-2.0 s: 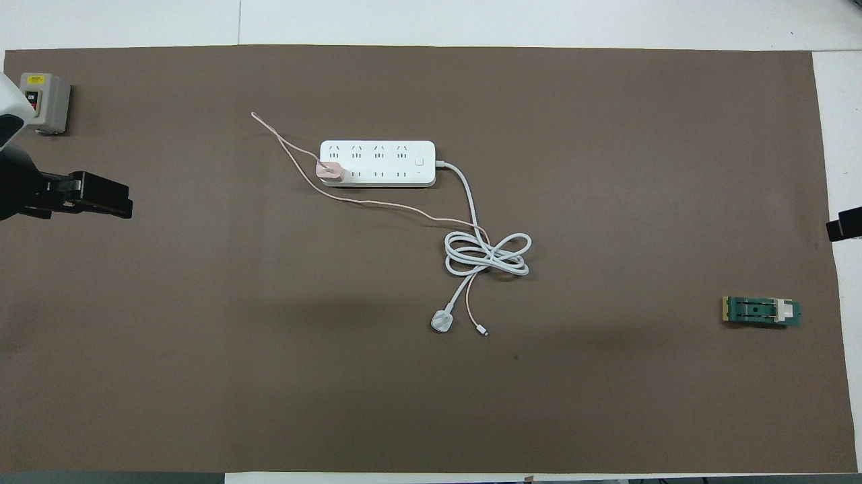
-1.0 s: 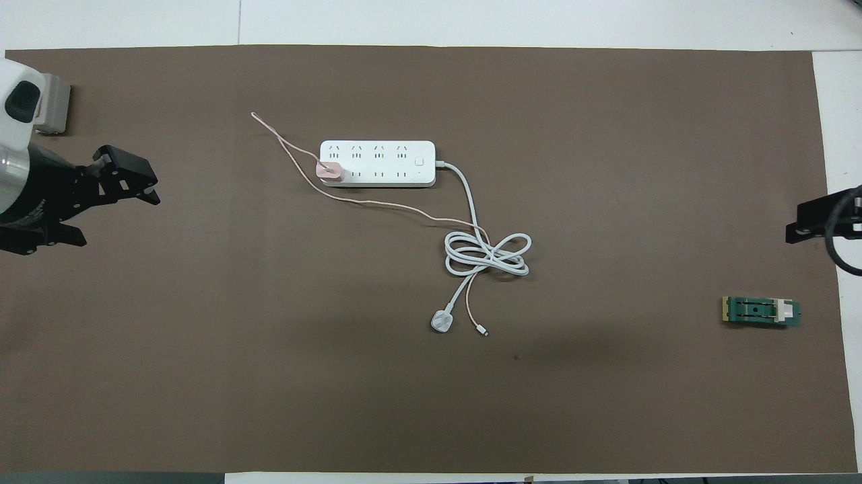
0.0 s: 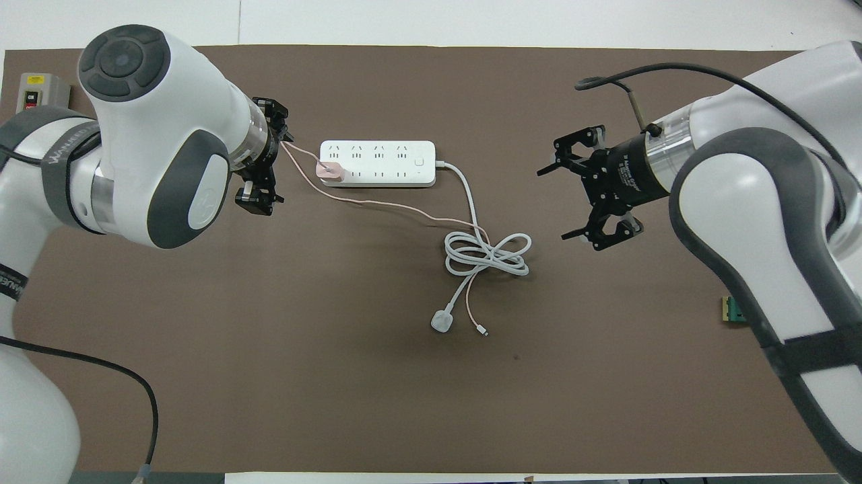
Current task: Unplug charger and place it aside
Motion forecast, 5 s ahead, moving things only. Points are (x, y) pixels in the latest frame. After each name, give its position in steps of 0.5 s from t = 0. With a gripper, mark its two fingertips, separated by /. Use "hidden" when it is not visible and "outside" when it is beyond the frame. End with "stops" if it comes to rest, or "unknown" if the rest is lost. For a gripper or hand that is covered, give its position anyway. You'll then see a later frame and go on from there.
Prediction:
robot's left gripper: (284, 141)/(275, 197) (326, 145)/(322, 194) (325, 145)/(322, 193) (330, 138)/(328, 185) (328, 136)/(326, 183) (328, 139)/(325, 185) (328, 138)/(325, 185) (328, 142)/(326, 185) (331, 151)/(329, 183) (332, 164)/(331, 179) (332, 164)/(330, 179)
robot's right gripper: (568, 233)/(544, 175) (476, 210)/(471, 156) (436, 203)/(436, 155) (419, 192)/(419, 146) (419, 191)/(417, 146) (417, 184)/(416, 139) stops

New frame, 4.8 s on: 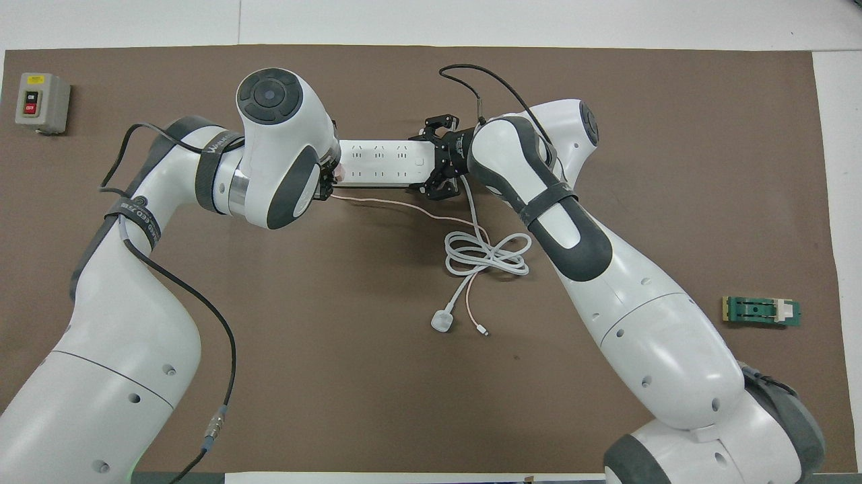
pink charger with cable: (330, 171) (330, 171) (330, 171) (330, 171) (325, 165) (313, 157) (296, 164) (257, 180) (179, 204) (135, 246) (138, 260)
robot's left gripper: (332, 164)/(331, 179) (333, 164)/(330, 179) (333, 164)/(330, 179) (333, 164)/(330, 179) (333, 164)/(330, 179) (302, 143)/(298, 161) (304, 158)/(297, 174) (266, 175)/(251, 187) (194, 199)/(176, 206) (134, 239)/(121, 246) (170, 290)/(162, 292)

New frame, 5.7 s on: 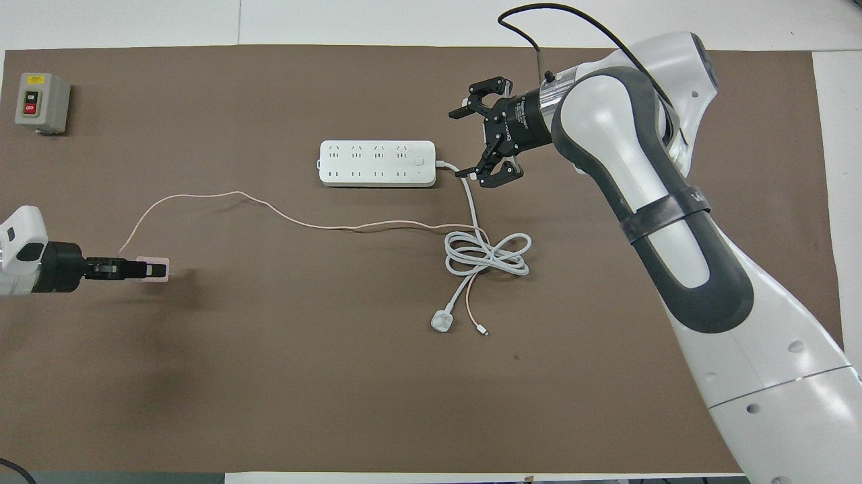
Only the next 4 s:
robot's left gripper: (164, 269)/(156, 269) (162, 253)/(143, 252) (69, 219)/(28, 222) (53, 198)/outside (57, 192)/outside (48, 212)/outside (66, 214)/outside stops
robot's right gripper: (465, 171)/(458, 116) (513, 172)/(499, 112) (592, 181)/(564, 121) (717, 181)/(659, 146) (836, 173)/(761, 174) outside/(857, 231) outside/(830, 226) outside/(823, 229) outside/(824, 233)

